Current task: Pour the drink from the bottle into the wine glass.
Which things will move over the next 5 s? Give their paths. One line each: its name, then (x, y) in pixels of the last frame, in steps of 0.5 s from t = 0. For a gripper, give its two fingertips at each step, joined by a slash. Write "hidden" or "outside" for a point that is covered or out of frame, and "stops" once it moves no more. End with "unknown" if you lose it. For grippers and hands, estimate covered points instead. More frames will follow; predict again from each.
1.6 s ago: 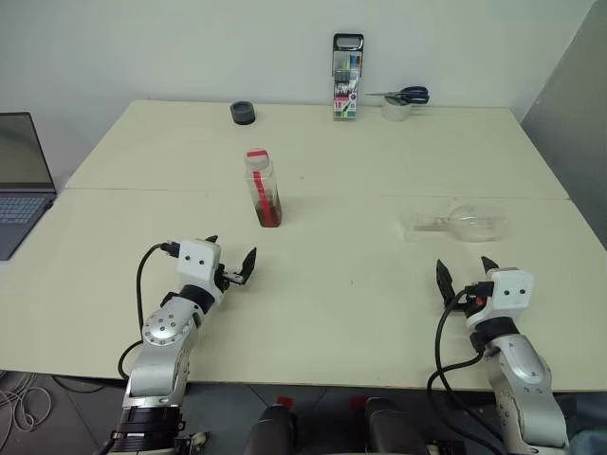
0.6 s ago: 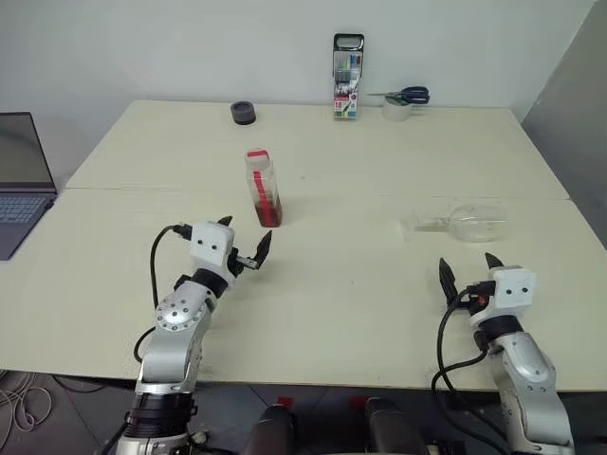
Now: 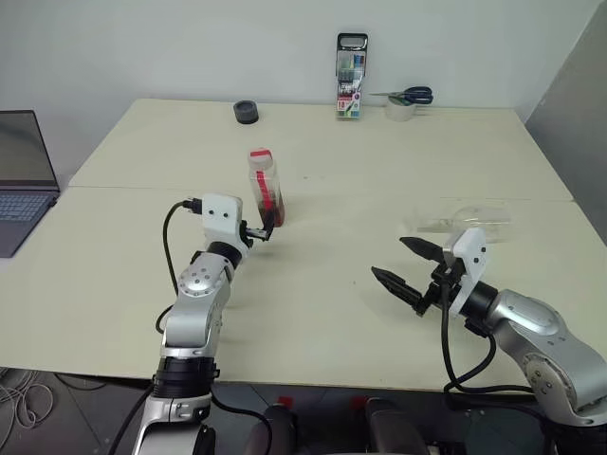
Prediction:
clear drink bottle with red stripe: (265, 191) (265, 191) (265, 191) (270, 193) (279, 197) (313, 213) (343, 231) (345, 233) (341, 236) (341, 240) (343, 227)
bottle cap with red stripe: (258, 157) (258, 157) (258, 157) (264, 160) (274, 166) (310, 182) (344, 198) (346, 201) (344, 205) (345, 209) (346, 194)
left gripper: (230, 199)/(273, 209) (236, 186)/(281, 193) (243, 173)/(289, 177) (252, 170)/(293, 174) (264, 174)/(297, 179) (310, 186)/(334, 201) (356, 209)/(363, 230) (358, 213)/(365, 234) (358, 215)/(363, 237) (358, 219)/(365, 241) (358, 206)/(365, 226)
right gripper: (371, 267)/(399, 239) (366, 262)/(393, 232) (362, 256)/(388, 226) (362, 251)/(389, 220) (366, 247)/(393, 215) (363, 228)/(393, 195) (333, 209)/(367, 176) (325, 207)/(357, 178) (329, 212)/(346, 188) (342, 222)/(356, 182) (334, 200)/(370, 168)

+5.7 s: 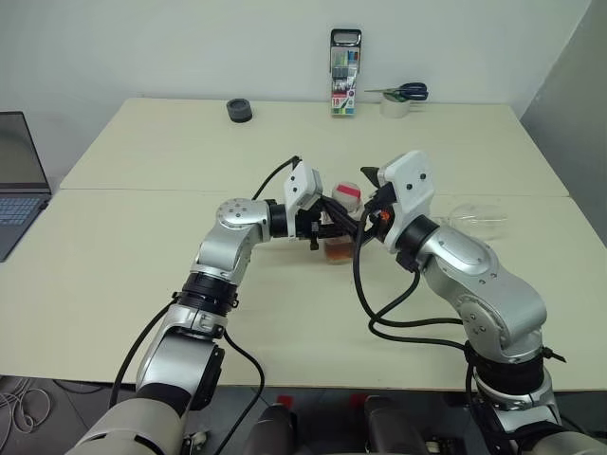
right gripper: (320, 195)/(360, 169) (324, 196)/(349, 175) (338, 195)/(356, 164) (341, 192)/(369, 153) (323, 188)/(363, 159) (324, 185)/(356, 163) (324, 182)/(350, 166) (329, 200)/(340, 179) (336, 209)/(344, 170) (329, 203)/(349, 158) (322, 200)/(351, 157)

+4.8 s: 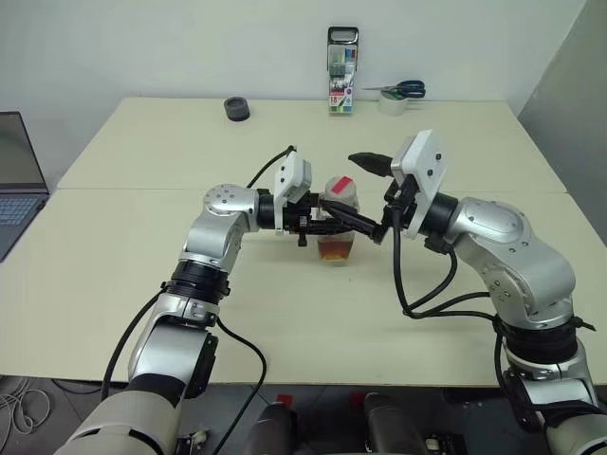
right gripper: (319, 200)/(348, 156) (327, 200)/(357, 158) (338, 206)/(368, 166) (340, 208)/(369, 166) (320, 203)/(350, 157) (324, 197)/(357, 155) (329, 201)/(362, 162) (333, 204)/(366, 165) (340, 207)/(372, 168) (349, 202)/(383, 164) (347, 204)/(381, 166)

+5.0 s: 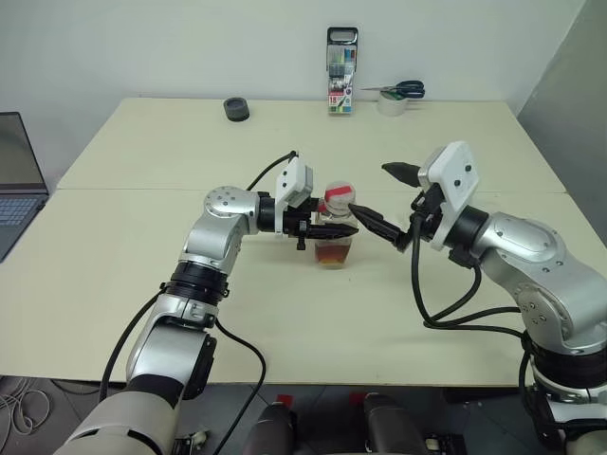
clear drink bottle with red stripe: (335, 227) (337, 227) (337, 228) (338, 228) (339, 227) (340, 226) (336, 234) (292, 221) (236, 205) (181, 189) (180, 189)
bottle cap with red stripe: (340, 195) (341, 196) (341, 197) (342, 196) (343, 195) (343, 194) (413, 159) (457, 238) (501, 301) (544, 364) hidden
left gripper: (354, 209)/(359, 230) (356, 209)/(360, 230) (356, 209)/(360, 230) (356, 209)/(361, 230) (357, 208)/(362, 229) (358, 207)/(363, 228) (354, 215)/(359, 236) (299, 202)/(311, 217) (231, 185)/(252, 192) (163, 168)/(193, 168) (160, 192)/(205, 195)
right gripper: (347, 204)/(381, 166) (343, 207)/(377, 169) (338, 218)/(366, 177) (334, 213)/(359, 178) (330, 207)/(350, 178) (325, 201)/(340, 177) (394, 159)/(414, 148) (371, 201)/(393, 183) (330, 218)/(353, 190) (289, 234)/(314, 198) (310, 251)/(335, 219)

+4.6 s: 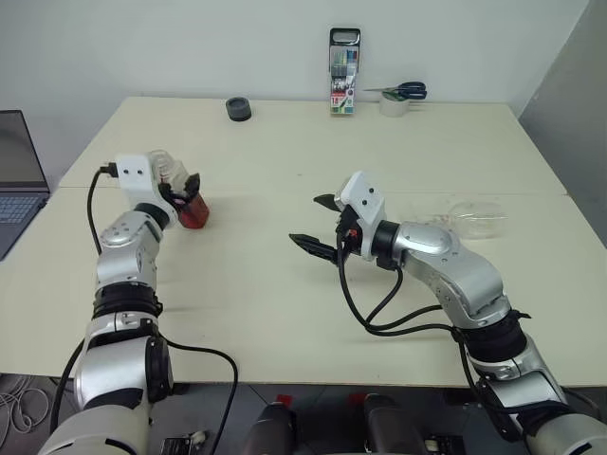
clear drink bottle with red stripe: (180, 189) (180, 189) (180, 189) (179, 189) (171, 193) (168, 194) stops
clear wine glass: (457, 223) (457, 223) (457, 223) (456, 223) (449, 222) (445, 219) (446, 203) (425, 188) (380, 187) (346, 189) (320, 197)
left gripper: (155, 171)/(198, 173) (162, 197)/(206, 201) (169, 224)/(214, 229) (257, 225)/(284, 254) (296, 219)/(313, 259) (299, 218)/(315, 257) (299, 223)/(315, 261) (291, 229)/(310, 264) (270, 225)/(295, 255) (251, 216)/(280, 244) (239, 207)/(271, 234)
right gripper: (288, 235)/(313, 198) (315, 255)/(341, 224) (341, 276)/(369, 250) (389, 230)/(415, 243) (415, 208)/(433, 233) (419, 196)/(429, 224) (421, 200)/(430, 209) (403, 204)/(414, 204) (366, 206)/(376, 206) (331, 210)/(348, 203) (302, 221)/(330, 206)

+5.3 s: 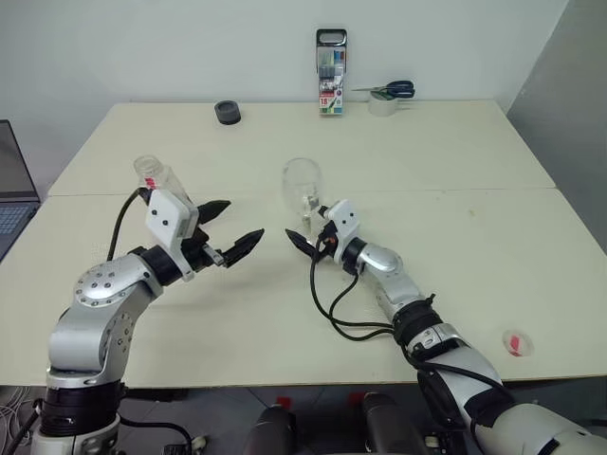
clear drink bottle with red stripe: (167, 194) (171, 193) (176, 191) (181, 190) (181, 190) (181, 190) (181, 190) (199, 187) (238, 171) (265, 140) (272, 129)
clear wine glass: (304, 202) (308, 200) (312, 199) stops
left gripper: (231, 202)/(265, 228) (213, 208)/(251, 227) (189, 217)/(231, 228) (165, 227)/(211, 229) (159, 216)/(205, 219) (155, 207)/(201, 210) (155, 192)/(199, 196) (186, 184)/(218, 190) (227, 170)/(248, 172) (262, 143)/(270, 130) (272, 136)/(276, 114)
right gripper: (285, 228)/(319, 208) (293, 246)/(321, 219) (303, 270)/(324, 233) (313, 294)/(326, 247) (306, 275)/(323, 231) (307, 248)/(330, 208) (304, 242)/(328, 202) (309, 235)/(335, 195) (320, 223)/(349, 186) (329, 213)/(360, 181) (341, 213)/(371, 178)

